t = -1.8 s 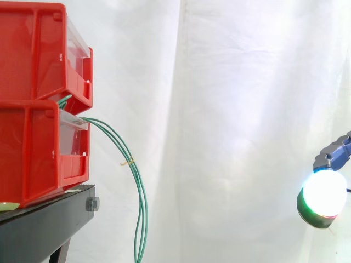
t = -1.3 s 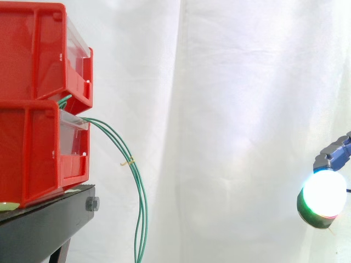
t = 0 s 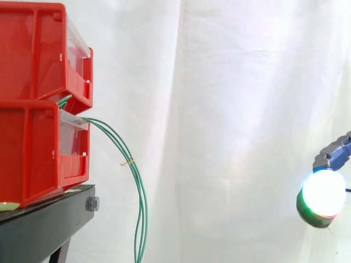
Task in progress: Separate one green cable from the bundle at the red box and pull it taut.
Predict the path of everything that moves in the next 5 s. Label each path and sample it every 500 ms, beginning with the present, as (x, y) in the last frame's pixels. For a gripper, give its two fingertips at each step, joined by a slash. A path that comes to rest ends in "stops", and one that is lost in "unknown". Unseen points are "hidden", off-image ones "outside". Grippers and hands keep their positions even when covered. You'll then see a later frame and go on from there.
gripper: (324, 196)/(350, 207) (325, 197)/(350, 207) (325, 197)/(350, 207) (324, 196)/(350, 207) (325, 197)/(350, 208) (326, 199)/(350, 209) (328, 202)/(350, 211) (329, 204)/(350, 213) (332, 210)/(350, 218) (338, 218)/(350, 224) (340, 220)/(350, 226)

